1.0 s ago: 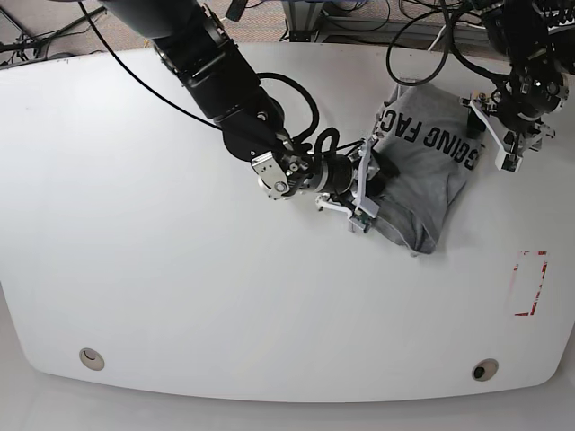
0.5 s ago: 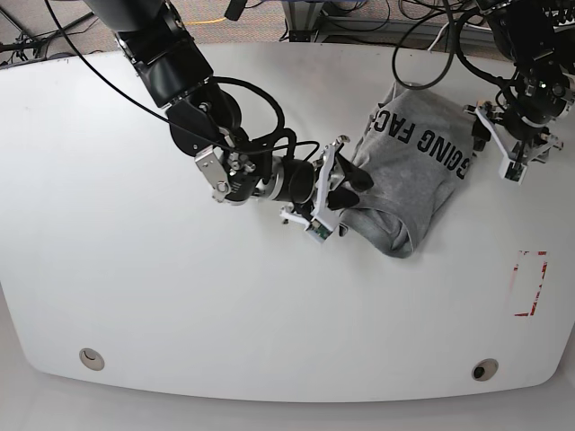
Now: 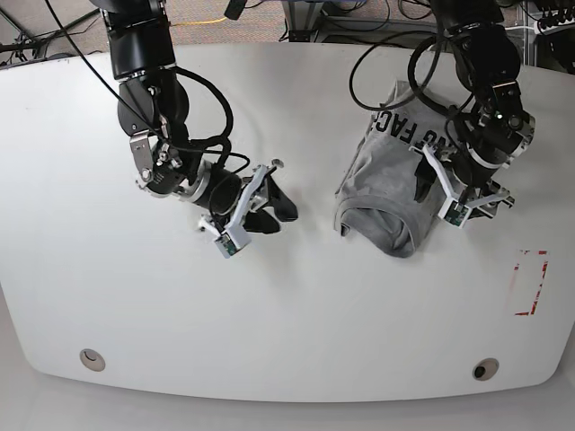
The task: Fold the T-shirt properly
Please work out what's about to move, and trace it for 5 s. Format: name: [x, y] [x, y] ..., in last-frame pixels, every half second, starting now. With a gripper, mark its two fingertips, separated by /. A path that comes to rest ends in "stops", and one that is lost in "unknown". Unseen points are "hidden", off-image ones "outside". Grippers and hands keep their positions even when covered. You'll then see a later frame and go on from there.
grey T-shirt with black lettering: [407, 166] [406, 166] [406, 167] [426, 166] [468, 164] [509, 162] [551, 156] [555, 167] stops
robot's left gripper: [452, 226]/[421, 209] [419, 218]/[389, 202] [434, 208]/[404, 195] [448, 202]/[418, 190] [451, 195]/[424, 183] [529, 194]/[503, 189] outside/[569, 178] outside [522, 236]/[490, 230] [477, 183]/[443, 180] [461, 78]/[426, 74]
robot's right gripper: [304, 224]/[290, 234] [257, 216]/[241, 224] [256, 208]/[239, 217] [249, 197]/[232, 207] [250, 193]/[234, 203] [253, 195]/[236, 205] [254, 197]/[237, 206] [254, 197]/[237, 207] [236, 208]/[219, 219] [189, 167]/[172, 173] [164, 79]/[147, 83]

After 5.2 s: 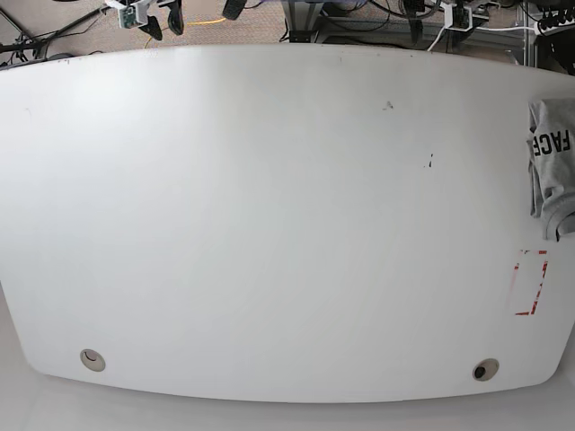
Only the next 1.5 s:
robot's left gripper: [456, 44]/[423, 41] outside outside [415, 6]/[392, 7]
robot's right gripper: [175, 41]/[158, 45] outside outside [211, 11]/[197, 11]

